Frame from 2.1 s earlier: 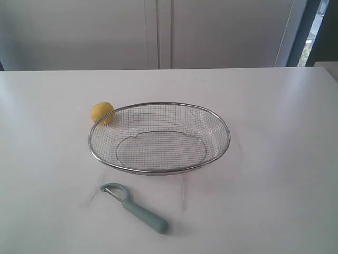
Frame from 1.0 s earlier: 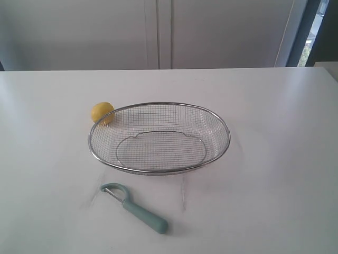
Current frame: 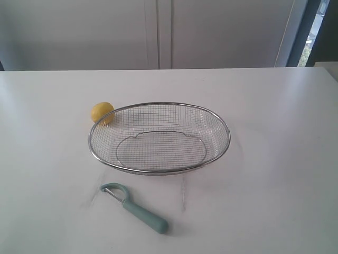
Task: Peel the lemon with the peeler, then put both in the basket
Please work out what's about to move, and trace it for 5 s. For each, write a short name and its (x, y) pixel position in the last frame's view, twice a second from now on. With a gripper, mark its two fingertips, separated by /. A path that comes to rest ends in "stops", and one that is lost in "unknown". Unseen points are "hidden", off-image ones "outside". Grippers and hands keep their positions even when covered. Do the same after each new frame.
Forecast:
robot's right gripper: outside outside outside outside outside (331, 121)/(331, 121) (297, 135)/(297, 135) (228, 143)/(228, 143) (147, 166)/(147, 166) (123, 198)/(124, 198) (128, 206)/(128, 206)

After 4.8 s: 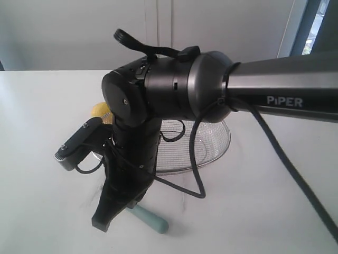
teal peeler: (135, 208) (135, 208) (135, 208) (135, 208) (135, 208) (135, 208) (135, 208) (135, 208) (133, 211) (132, 207) (117, 164)
robot's right gripper: (127, 203)/(127, 203) (123, 204)/(131, 193) (118, 212)/(136, 186) (126, 226)/(142, 201) (130, 226)/(145, 202) (131, 227)/(145, 205) (130, 226)/(144, 205) (134, 230)/(148, 208) (137, 228)/(146, 215) (137, 226)/(146, 213) (120, 181)/(130, 168)

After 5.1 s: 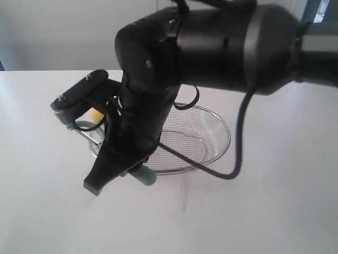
teal peeler: (113, 153) (182, 115) (251, 127) (265, 148) (243, 128) (233, 112) (232, 107) stops
robot's right gripper: (118, 171)/(129, 158) (183, 130)/(195, 119) (256, 148)/(269, 139) (268, 170)/(280, 160) (246, 141)/(258, 135) (226, 126)/(237, 121) stops

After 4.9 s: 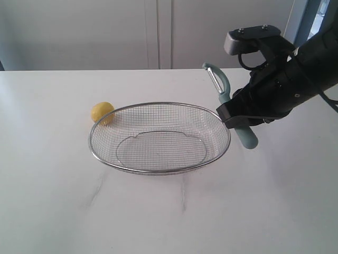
robot's left gripper: outside outside outside (95, 84)/(96, 84) (87, 90)/(114, 102) (90, 91)/(116, 103) (92, 97)/(118, 109) (93, 110)/(119, 121) (94, 112)/(119, 123) (94, 111)/(120, 122) (98, 114)/(116, 122)

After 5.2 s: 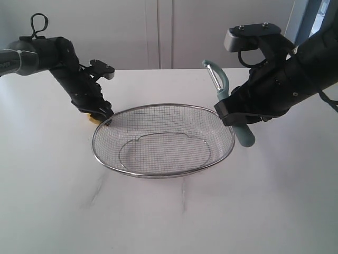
teal peeler: (230, 104) (230, 104) (230, 104) (230, 105) (230, 106) (230, 106) (228, 108) (215, 114) (196, 114) (175, 113) (170, 116)
yellow lemon: (99, 113) (85, 85) (57, 49) hidden hidden hidden (74, 83) (121, 81) (128, 83) (125, 86) (135, 100)
robot's left gripper: (94, 114)/(112, 123) (83, 85)/(102, 96) (55, 47)/(78, 60) (16, 28)/(43, 44) outside outside/(2, 94) (80, 72)/(107, 94) (137, 74)/(155, 96) (136, 79)/(152, 104) (131, 79)/(148, 104) (141, 91)/(155, 121)
robot's right gripper: (223, 122)/(235, 118) (223, 122)/(235, 118) (223, 122)/(235, 118) (223, 122)/(235, 119) (223, 124)/(235, 120) (223, 124)/(235, 120) (223, 124)/(235, 120) (210, 130)/(222, 128) (180, 136)/(191, 133) (169, 130)/(180, 127) (162, 134)/(173, 131)

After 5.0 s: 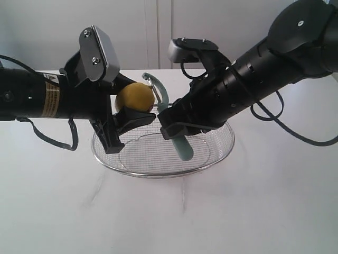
teal peeler: (170, 117) (175, 102) (181, 86) (173, 111) (166, 121) (166, 116) (169, 104) (174, 83) (177, 80) (171, 112) (167, 113)
yellow lemon: (135, 100) (134, 100) (134, 100) (134, 99) (133, 99) (133, 98) (134, 98) (134, 98) (134, 97) (132, 92) (130, 91)
robot's left gripper: (141, 91)/(155, 121) (139, 91)/(154, 120) (139, 91)/(154, 120) (139, 91)/(154, 120) (139, 91)/(154, 120) (139, 91)/(154, 119) (140, 90)/(155, 119) (139, 90)/(155, 119) (139, 91)/(155, 118) (137, 83)/(153, 112) (135, 83)/(152, 111)
robot's right gripper: (162, 134)/(173, 131) (162, 132)/(173, 128) (175, 106)/(187, 101) (170, 131)/(181, 127) (157, 137)/(169, 134) (157, 132)/(169, 128) (165, 117)/(177, 114) (169, 89)/(182, 86) (173, 97)/(186, 93) (164, 124)/(176, 122) (160, 123)/(172, 121)

